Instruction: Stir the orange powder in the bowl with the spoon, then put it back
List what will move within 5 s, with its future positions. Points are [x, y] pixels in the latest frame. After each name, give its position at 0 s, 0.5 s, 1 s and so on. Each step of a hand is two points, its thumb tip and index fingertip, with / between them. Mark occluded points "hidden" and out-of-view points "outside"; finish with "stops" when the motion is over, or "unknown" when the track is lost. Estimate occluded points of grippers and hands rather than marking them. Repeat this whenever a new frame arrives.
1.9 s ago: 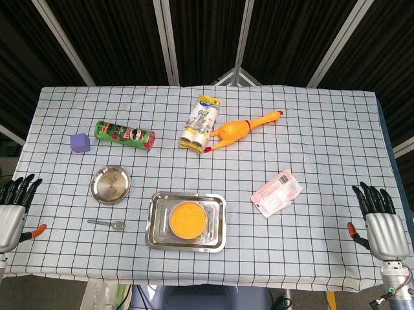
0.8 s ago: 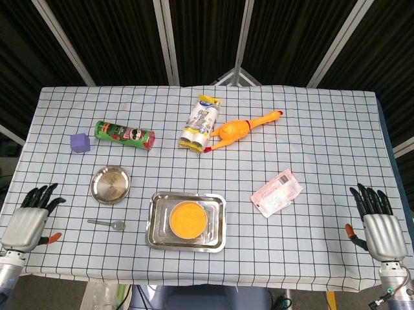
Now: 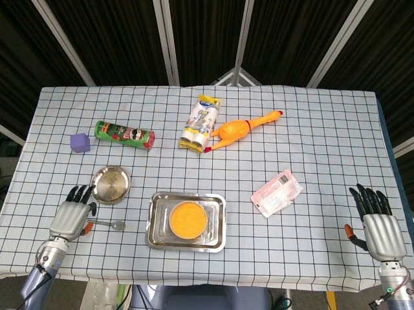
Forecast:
metal spoon: [109, 224] [109, 224] [109, 224] [109, 224] [109, 224] [109, 224] [117, 217] [137, 210] [158, 212] [173, 214] [176, 215]
left robot hand: [91, 223]/[93, 215] [96, 225]/[98, 218] [97, 225]/[98, 218] [98, 225]/[99, 219] [97, 225]/[98, 220] [97, 224]/[99, 219] [105, 216]/[106, 211] [124, 208]/[125, 203] [146, 210]/[148, 205] [162, 212]/[163, 207] [165, 213]/[167, 208]

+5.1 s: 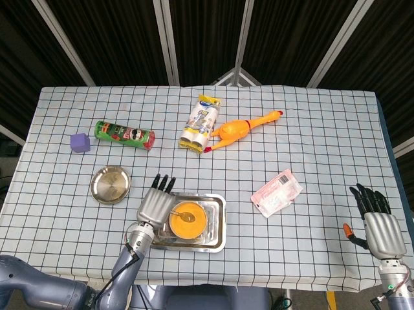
left robot hand: [166, 213]/[168, 208] [160, 212]/[165, 204] [152, 212]/[158, 197] [156, 211]/[161, 200] [162, 211]/[166, 204] [164, 212]/[167, 205] [166, 212]/[169, 206] [166, 212]/[169, 206] [166, 210]/[170, 204] [167, 207]/[172, 200] [170, 204]/[177, 196]

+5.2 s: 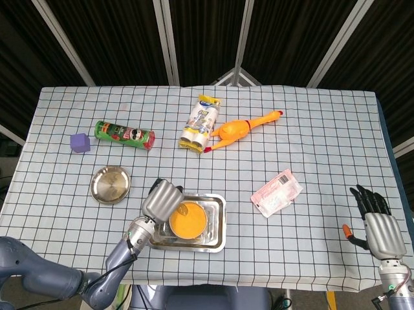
metal spoon: [177, 205] [180, 207] [189, 214] [184, 211] [183, 211] [186, 212] [185, 212] [187, 217] [189, 220] [185, 215] [184, 213]
left robot hand: [172, 203]/[180, 196] [177, 204]/[186, 197] [183, 209]/[191, 203] [178, 205]/[188, 198] [178, 206]/[188, 199] [181, 207]/[192, 200] [180, 206]/[191, 198] [182, 210]/[193, 202] [184, 213]/[195, 206] [180, 208]/[190, 202] [178, 207]/[189, 200]

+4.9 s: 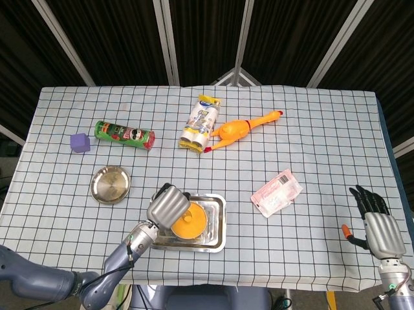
metal spoon: [182, 212] [189, 219] [185, 216] [180, 210] [178, 209] [176, 208] [180, 208] [185, 211] [188, 211] [182, 209] [184, 212]
left robot hand: [177, 205]/[188, 198] [183, 212]/[195, 205] [180, 209]/[191, 202] [174, 204]/[184, 197] [173, 203]/[183, 196] [173, 203]/[184, 198] [177, 202]/[188, 198] [181, 206]/[193, 202] [185, 205]/[197, 202] [179, 203]/[190, 199] [180, 207]/[193, 205]

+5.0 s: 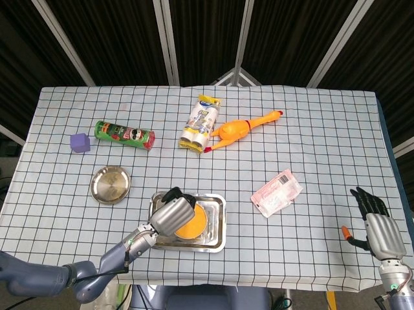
metal spoon: [184, 212] [186, 216] [190, 215] [187, 216] [181, 213] [163, 203] [133, 207] [136, 217] [142, 223] [139, 229] [132, 229]
left robot hand: [180, 207]/[193, 205] [181, 210]/[196, 211] [184, 208]/[199, 208] [182, 210]/[197, 210] [176, 208]/[188, 207] [151, 201]/[157, 192] [121, 206]/[123, 200] [125, 216]/[127, 210] [132, 222]/[134, 216] [128, 227]/[130, 220] [121, 227]/[123, 221]

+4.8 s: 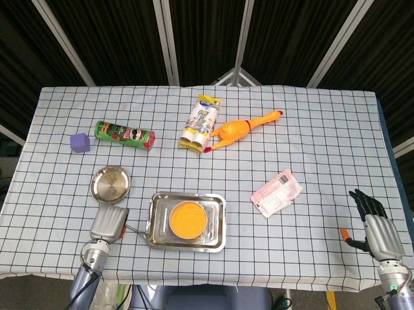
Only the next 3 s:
metal spoon: [136, 231] [127, 227] [112, 207] [101, 191] [103, 183] stops
left robot hand: [125, 228]/[127, 222] [116, 226]/[117, 220] [101, 208]/[102, 202] [89, 195]/[90, 188] [89, 189]/[87, 182] [85, 190]/[81, 171] [77, 201]/[71, 158]

